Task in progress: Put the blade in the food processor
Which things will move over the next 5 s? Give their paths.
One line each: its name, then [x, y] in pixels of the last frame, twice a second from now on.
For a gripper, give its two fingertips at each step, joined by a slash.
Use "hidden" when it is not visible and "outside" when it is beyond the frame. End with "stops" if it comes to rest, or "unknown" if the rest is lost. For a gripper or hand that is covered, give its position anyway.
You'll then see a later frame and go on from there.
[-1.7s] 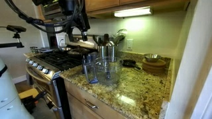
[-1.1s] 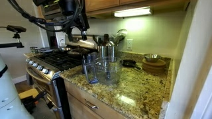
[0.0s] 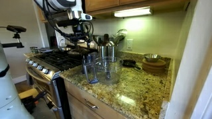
dark food processor blade: [85, 67] [85, 67] [85, 67] [85, 67] [85, 67] [84, 67] [84, 67] [82, 64] [80, 56] [85, 48] [95, 45]
gripper: [89, 48]/[78, 49] [89, 49]/[79, 50] [90, 50]/[79, 51] [88, 57]/[79, 56] [88, 61]/[78, 59] [88, 63]/[79, 62] [86, 63]/[82, 63] [85, 61]/[80, 61] [82, 54]/[77, 53] [87, 44]/[82, 43] [98, 42]/[93, 41]

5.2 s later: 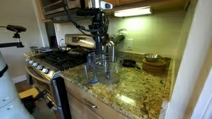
dark food processor blade: [99, 46] [104, 49] [106, 53] [108, 57] [109, 60] [108, 64] [107, 65] [105, 65] [102, 65] [97, 65] [97, 65]
clear food processor bowl: [106, 70] [106, 70] [106, 70] [106, 70] [106, 70] [106, 70] [105, 70] [103, 70] [99, 69] [94, 69] [94, 69]
gripper: [102, 42]/[97, 41] [108, 45]/[103, 44] [109, 50]/[105, 48] [111, 53]/[107, 52] [111, 58]/[107, 56] [110, 61]/[106, 59] [110, 63]/[106, 61] [109, 62]/[105, 61] [105, 61]/[102, 60] [101, 62]/[97, 60] [100, 59]/[96, 58]

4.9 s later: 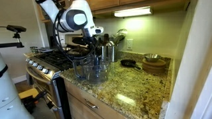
gripper: [100, 59]/[96, 58] [99, 60]/[96, 58] [99, 60]/[96, 58] [99, 60]/[97, 58] [99, 60]/[96, 58] [98, 60]/[95, 58] [99, 59]/[93, 56] [98, 60]/[92, 57] [97, 60]/[92, 57] [97, 57]/[91, 55] [99, 55]/[93, 53]

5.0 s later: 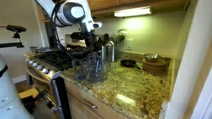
gripper: [99, 55]/[93, 53] [101, 57]/[94, 55] [102, 59]/[95, 57] [101, 61]/[96, 59] [100, 61]/[97, 60] [99, 61]/[96, 59] [100, 62]/[97, 60] [99, 62]/[96, 60] [99, 58]/[95, 56] [100, 56]/[93, 53] [101, 58]/[93, 55]

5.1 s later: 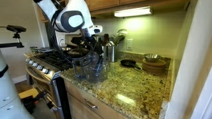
gripper: [101, 58]/[94, 55] [102, 59]/[98, 57] [103, 60]/[97, 57] [102, 61]/[99, 59] [102, 61]/[99, 59] [101, 61]/[98, 59] [105, 61]/[102, 59] [106, 59]/[103, 57] [101, 54]/[98, 52] [102, 60]/[96, 57] [106, 64]/[98, 61]

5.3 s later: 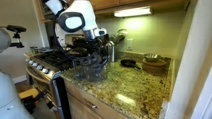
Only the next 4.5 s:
gripper: [103, 61]/[94, 58] [102, 48]/[93, 47] [102, 47]/[92, 46] [102, 51]/[93, 49] [106, 55]/[97, 52] [111, 56]/[102, 53] [113, 57]/[104, 54] [112, 57]/[104, 53] [112, 56]/[103, 53] [108, 56]/[100, 53]

